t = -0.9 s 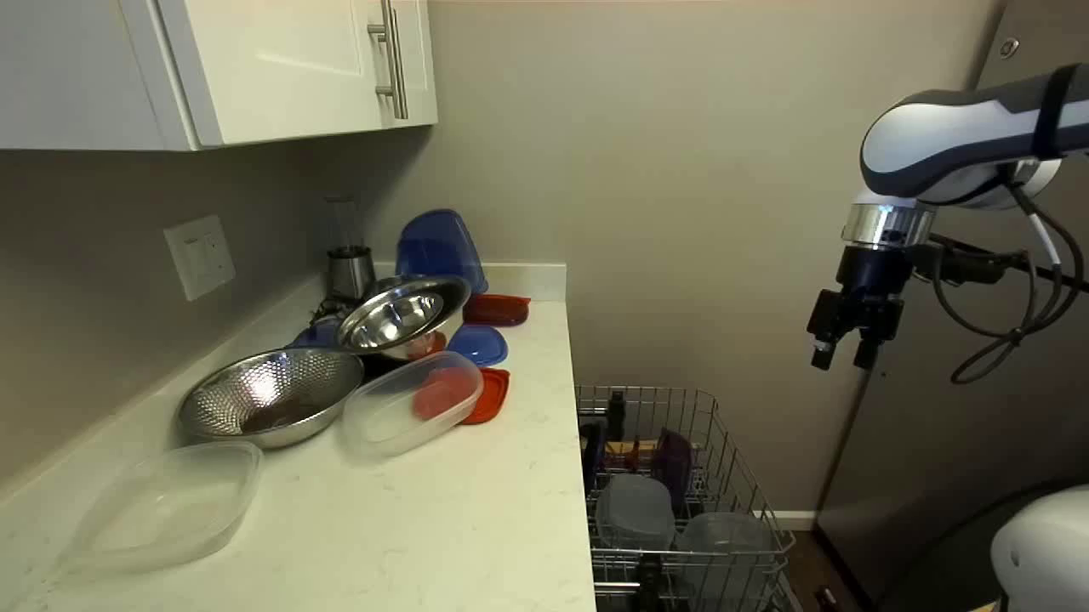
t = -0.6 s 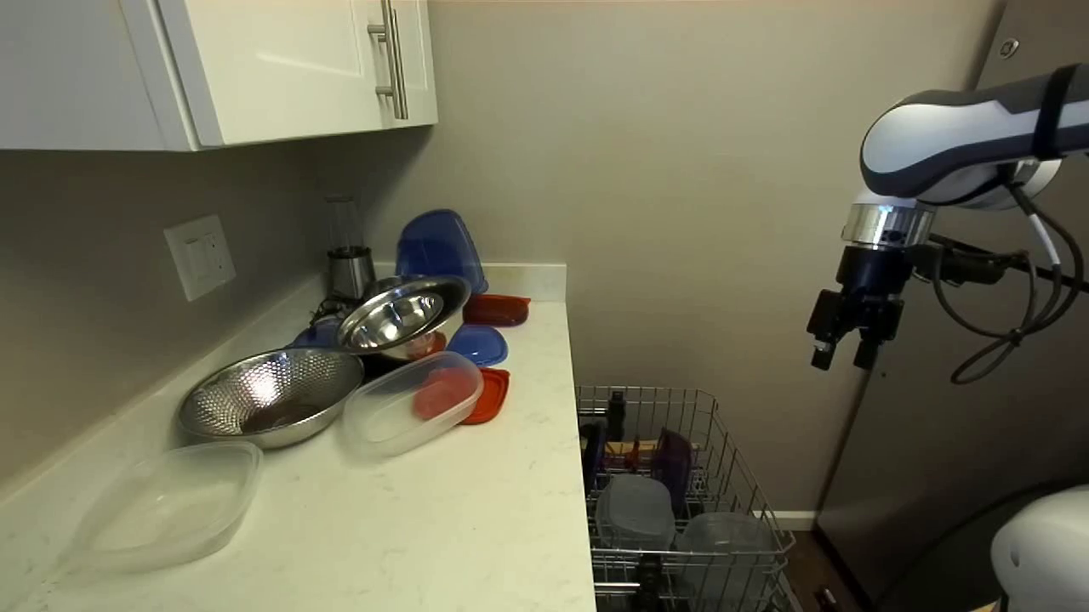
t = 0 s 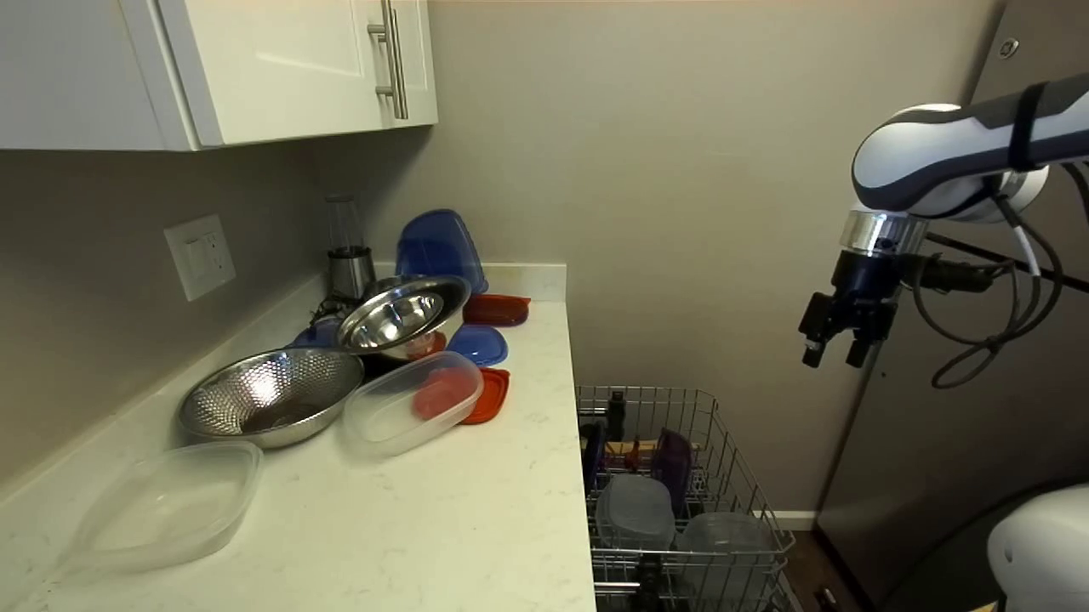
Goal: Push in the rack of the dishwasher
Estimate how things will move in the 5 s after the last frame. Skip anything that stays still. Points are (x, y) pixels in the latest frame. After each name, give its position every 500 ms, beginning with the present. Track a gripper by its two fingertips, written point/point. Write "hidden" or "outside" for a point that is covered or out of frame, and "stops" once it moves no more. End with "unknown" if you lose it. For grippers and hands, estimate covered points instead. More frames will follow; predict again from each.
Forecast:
gripper: (854, 366)/(812, 366) (831, 390)/(789, 390) (841, 406)/(799, 408) (833, 415)/(793, 416) (830, 415)/(790, 416) (848, 413)/(807, 416) (836, 425)/(799, 432) (806, 436)/(771, 441) (784, 447)/(749, 450) (770, 448)/(736, 450) (764, 447)/(730, 449)

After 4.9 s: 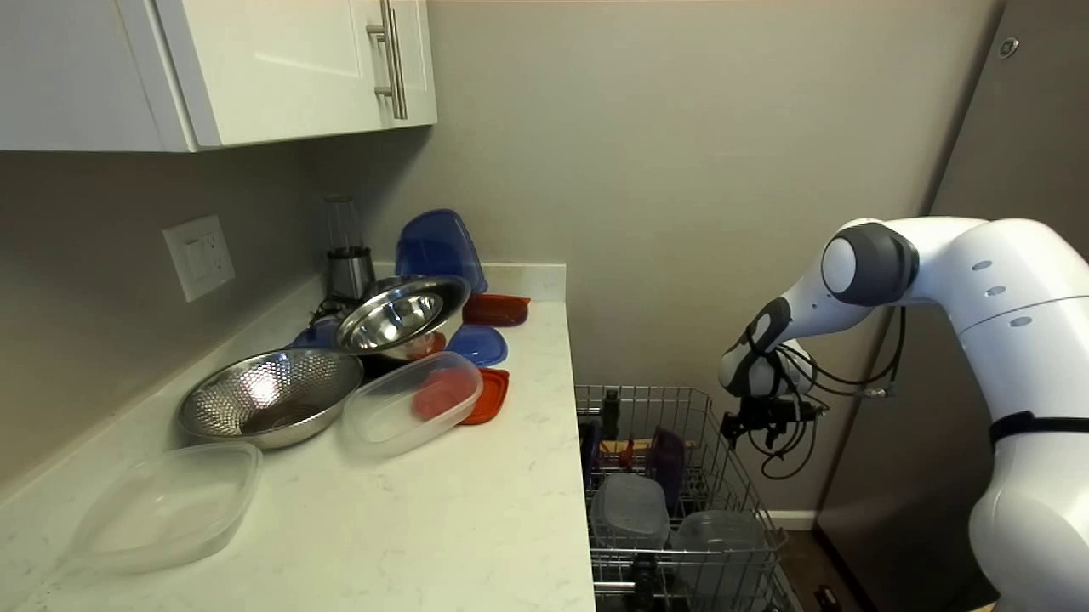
wire dishwasher rack with containers: (650, 495) (626, 493) (582, 493) (547, 491) (536, 491) (526, 491) (520, 491) (500, 491) stops
gripper: (767, 447)/(733, 450) (746, 446)/(711, 449) (706, 445)/(671, 449) (675, 447)/(639, 451) (661, 457)/(624, 460) (656, 456)/(619, 455) (649, 459)/(613, 454) (628, 460)/(594, 453) (638, 453)/(603, 445) (681, 439)/(646, 432) (711, 428)/(674, 421)

